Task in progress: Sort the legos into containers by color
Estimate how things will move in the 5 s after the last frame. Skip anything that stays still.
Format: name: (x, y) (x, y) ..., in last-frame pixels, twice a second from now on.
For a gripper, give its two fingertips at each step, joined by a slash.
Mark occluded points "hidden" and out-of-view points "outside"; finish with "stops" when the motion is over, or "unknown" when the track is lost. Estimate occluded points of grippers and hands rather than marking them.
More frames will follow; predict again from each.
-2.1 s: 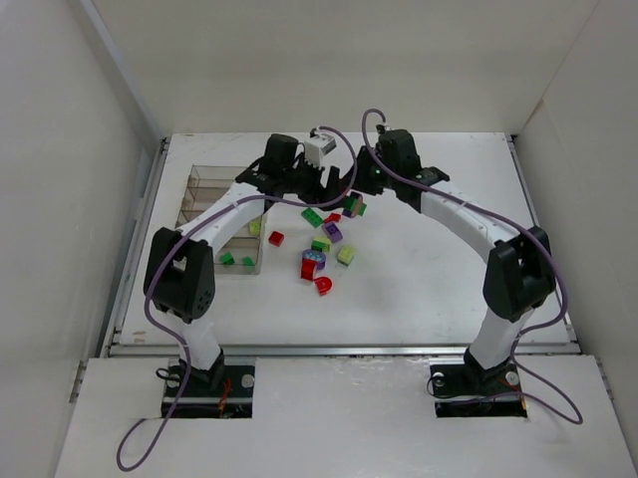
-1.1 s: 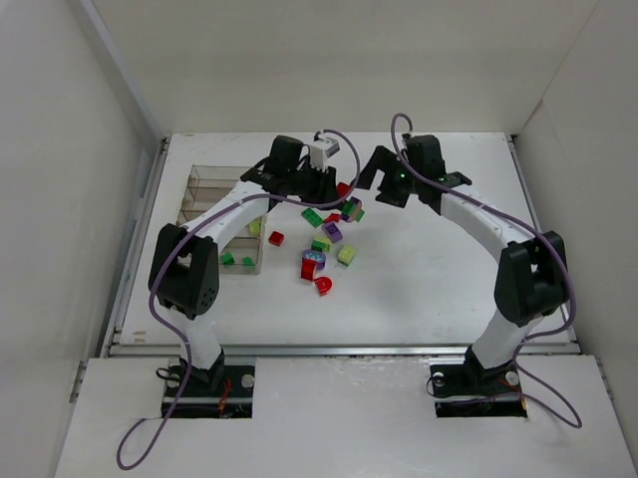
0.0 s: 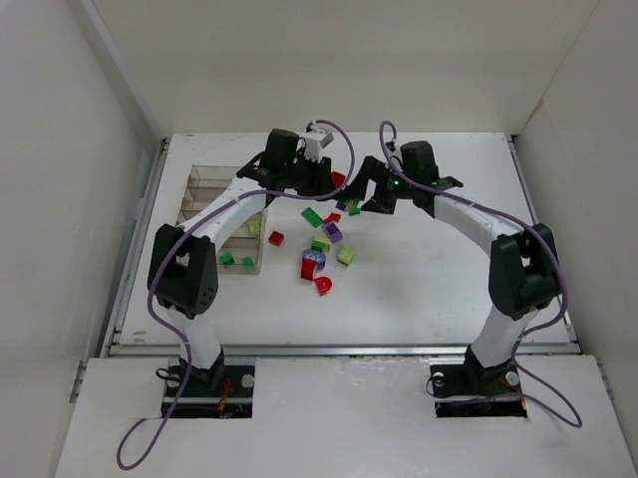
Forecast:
large red brick: (337, 179) (325, 172) (314, 164) (307, 159) hidden hidden (245, 204) hidden hidden hidden hidden
robot's left gripper: (330, 191)/(338, 194) (329, 191)/(337, 194) (319, 179)/(327, 181) (255, 174)/(264, 175) (222, 186)/(229, 194) (222, 182)/(235, 201) (230, 152)/(248, 176) (325, 188)/(324, 219) (331, 202)/(329, 225) (330, 206)/(329, 216) (330, 207)/(330, 218)
robot's right gripper: (341, 197)/(361, 207) (341, 194)/(353, 200) (344, 196)/(357, 202) (347, 194)/(362, 200) (347, 191)/(362, 196) (349, 196)/(364, 201) (347, 195)/(362, 199) (341, 204)/(354, 207) (337, 209)/(351, 210) (333, 209)/(347, 210) (331, 210)/(347, 210)

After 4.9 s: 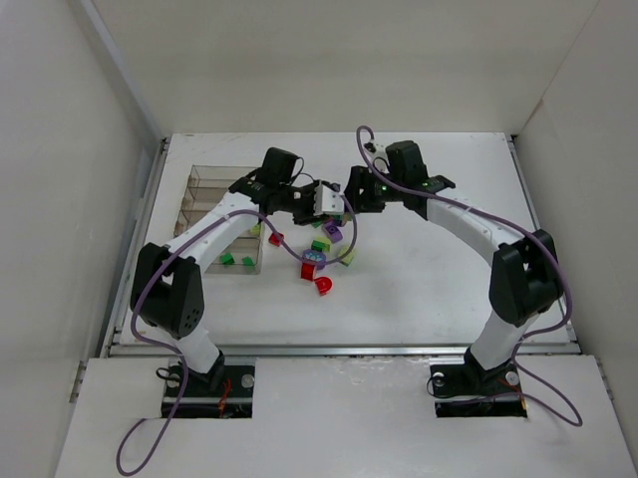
long green brick: hidden hidden (327, 205) (325, 201) (277, 207) hidden hidden (235, 256) stops
purple brick: hidden hidden hidden hidden (339, 205) (339, 205) (339, 204) (341, 201) (352, 181) (353, 180) (350, 187)
robot's left gripper: (330, 207)/(329, 218) (324, 205)/(325, 216) (323, 206)/(325, 216) (318, 204)/(322, 212) (299, 199)/(303, 206) (222, 239)/(226, 250) (221, 234)/(228, 259) (244, 185)/(258, 219) (315, 177)/(331, 185) (345, 162)/(358, 165) (350, 173)/(354, 173)
robot's right gripper: (333, 209)/(347, 210) (327, 211)/(345, 211) (331, 215)/(343, 214) (332, 210)/(342, 210) (338, 212)/(349, 213) (341, 211)/(353, 213) (341, 213)/(353, 215) (340, 209)/(352, 210) (357, 183)/(373, 179) (353, 189)/(370, 184) (351, 191)/(367, 186)

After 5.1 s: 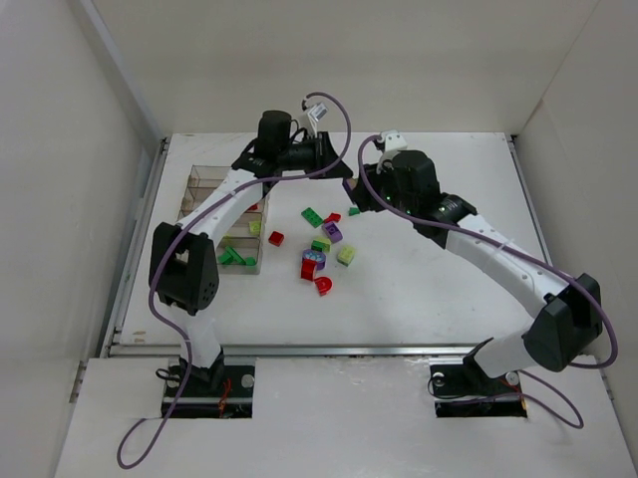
purple brick: (349, 188) (349, 184) (350, 182) (348, 177) hidden hidden hidden (330, 187) (331, 189) (329, 192) (262, 187)
robot's left gripper: (351, 173)/(353, 173) (337, 171)/(350, 169) (340, 171)/(350, 165) (342, 176)/(351, 169) (345, 170)/(349, 166) (344, 170)/(348, 167) (335, 173)/(341, 177) (334, 172)/(336, 183) (340, 184)/(340, 195) (333, 182)/(333, 192) (268, 175)/(274, 180)
robot's right gripper: (352, 192)/(367, 187) (352, 191)/(368, 186) (353, 189)/(370, 185) (350, 181)/(367, 177) (345, 179)/(361, 176) (332, 185)/(364, 178) (351, 192)/(378, 178) (345, 208)/(360, 188) (337, 203)/(343, 187) (338, 200)/(342, 190) (345, 193)/(353, 190)

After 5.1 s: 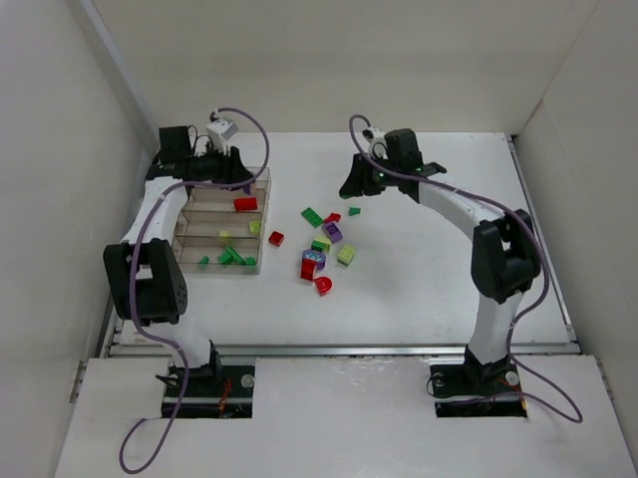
purple brick: (246, 186) (228, 178) (233, 183) stops
square green brick: (345, 195) (335, 185) (336, 182) hidden hidden hidden (246, 252) stops
robot's left gripper: (248, 173)/(256, 177) (225, 165)/(234, 167) (215, 157)/(240, 166) (158, 149)/(193, 150) (141, 210)/(182, 204) (156, 212)/(198, 206) (152, 213)/(193, 202) (160, 205)/(199, 197) (171, 207)/(208, 202) stops
robot's right gripper: (340, 192)/(349, 190) (331, 181)/(340, 181) (331, 177)/(341, 178) (269, 172)/(278, 171) (237, 229)/(246, 226) (236, 246)/(255, 239) (255, 226)/(277, 220) (339, 189)/(364, 189) (347, 209)/(365, 208) stops

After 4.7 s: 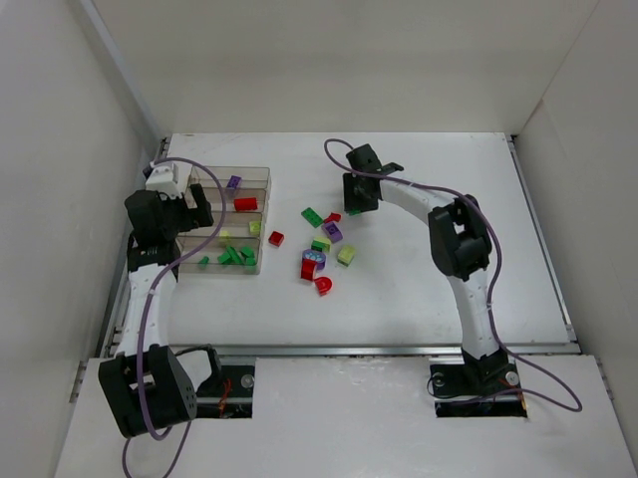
robot's left gripper: (170, 207)/(208, 204) (195, 195)/(226, 207) (301, 165)/(310, 199) (325, 177)/(328, 199) (332, 182)/(335, 205) (331, 183)/(335, 209) (336, 191)/(338, 203) (333, 194)/(335, 203) (264, 187)/(270, 190) (218, 229)/(225, 230) (208, 241)/(231, 248)
robot's right gripper: (349, 211)/(362, 210) (345, 205)/(355, 204) (322, 176)/(329, 173) (325, 198)/(332, 195) (328, 198)/(335, 196) (329, 195)/(336, 194) (328, 196)/(336, 194) (322, 196)/(343, 192) (342, 184)/(367, 189) (341, 192)/(369, 196) (341, 193)/(368, 197)

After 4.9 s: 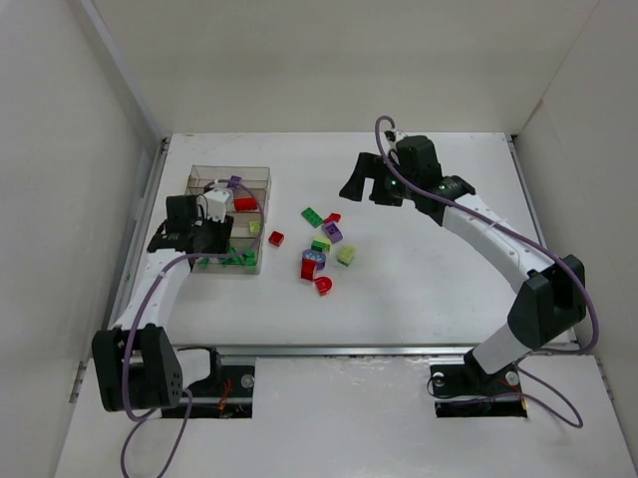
lime brick: (346, 255) (346, 255) (346, 255) (344, 254) (341, 248) (343, 221) (345, 211) hidden (359, 215) stops
robot's left gripper: (213, 241)/(227, 246) (206, 228)/(234, 238) (216, 213)/(243, 224) (216, 211)/(244, 222) (241, 207)/(263, 224) (300, 202)/(312, 238) (326, 193)/(336, 231) (332, 207)/(336, 222) (328, 212)/(331, 224) (293, 207)/(300, 217) (226, 237)/(237, 241)
robot's right gripper: (341, 193)/(369, 196) (345, 209)/(374, 212) (335, 264)/(358, 247) (342, 254)/(350, 247) (337, 249)/(345, 243) (346, 208)/(354, 205) (341, 206)/(349, 204) (336, 209)/(344, 207) (340, 211)/(348, 210) (356, 209)/(365, 209) (350, 213)/(359, 213)

